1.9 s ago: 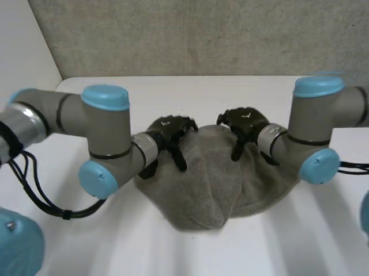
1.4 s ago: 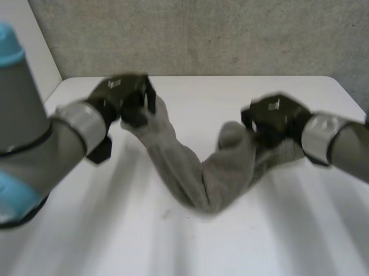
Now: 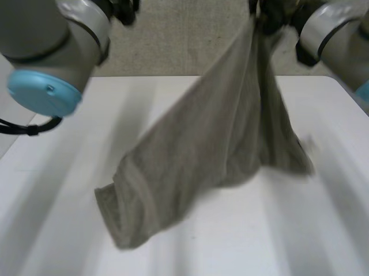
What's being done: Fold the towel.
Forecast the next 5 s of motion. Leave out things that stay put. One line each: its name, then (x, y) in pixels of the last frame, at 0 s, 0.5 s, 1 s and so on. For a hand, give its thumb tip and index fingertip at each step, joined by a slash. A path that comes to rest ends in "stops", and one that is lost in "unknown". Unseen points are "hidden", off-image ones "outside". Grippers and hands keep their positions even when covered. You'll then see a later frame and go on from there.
gray towel: (212, 143) (215, 158) (220, 130) (213, 59) (187, 146) (189, 151) (191, 151) stops
left robot hand: (130, 22)/(137, 10) (161, 133)/(170, 99) (168, 107)/(178, 80) outside (134, 186)/(144, 166) (129, 203)/(141, 172) (116, 199)/(126, 170) (109, 191)/(119, 166) (113, 185)/(122, 162) (115, 185)/(124, 163) (118, 179)/(126, 166)
right robot hand: (265, 29)/(253, 14) (268, 84)/(255, 73) (288, 62)/(274, 48) outside (259, 186)/(241, 169) (275, 192)/(258, 173) (293, 181)/(280, 165) (301, 178)/(288, 162) stops

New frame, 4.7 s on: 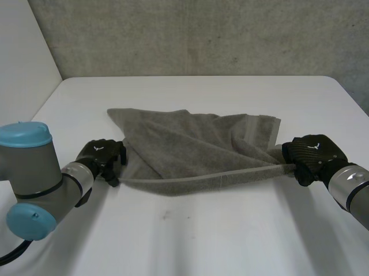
gray towel: (193, 152) (195, 146) (205, 119) (206, 118) (192, 79) (187, 136) (187, 134) (193, 141) (206, 158) (208, 159) (208, 155)
left robot hand: (116, 185)/(124, 164) (109, 161)/(118, 151) (66, 78)/(72, 72) (88, 88)/(94, 81) (76, 68)/(83, 61) (85, 144)/(91, 138) (78, 141)/(84, 136) (74, 150)/(80, 145) (83, 148)/(91, 144) (112, 125)/(119, 110) (121, 132)/(130, 87)
right robot hand: (302, 180)/(288, 163) (308, 165)/(295, 148) (343, 95)/(329, 79) (316, 99)/(303, 89) (286, 104)/(272, 91) (277, 175)/(266, 160) (283, 174)/(275, 158) (314, 166)/(305, 155) (335, 160)/(321, 151) (310, 140)/(297, 120) (307, 136)/(291, 93)

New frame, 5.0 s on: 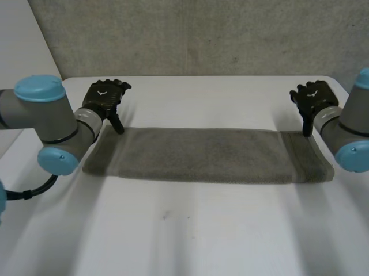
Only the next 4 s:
gray towel: (208, 155) (223, 156) (229, 157) (202, 160) (193, 161) (190, 161) (176, 164) stops
left robot hand: (121, 132)/(130, 87) (117, 148)/(125, 96) (113, 157)/(120, 98) (109, 142)/(115, 80) (113, 145)/(121, 83) (120, 140)/(126, 77) (122, 112)/(121, 43) (116, 101)/(115, 30) (110, 90)/(110, 16)
right robot hand: (307, 136)/(291, 93) (338, 147)/(326, 118) (323, 155)/(313, 137) (173, 153)/(158, 134) (218, 169)/(195, 131) (231, 167)/(216, 144) (162, 178)/(141, 153) (214, 133)/(203, 87) (266, 88)/(265, 21)

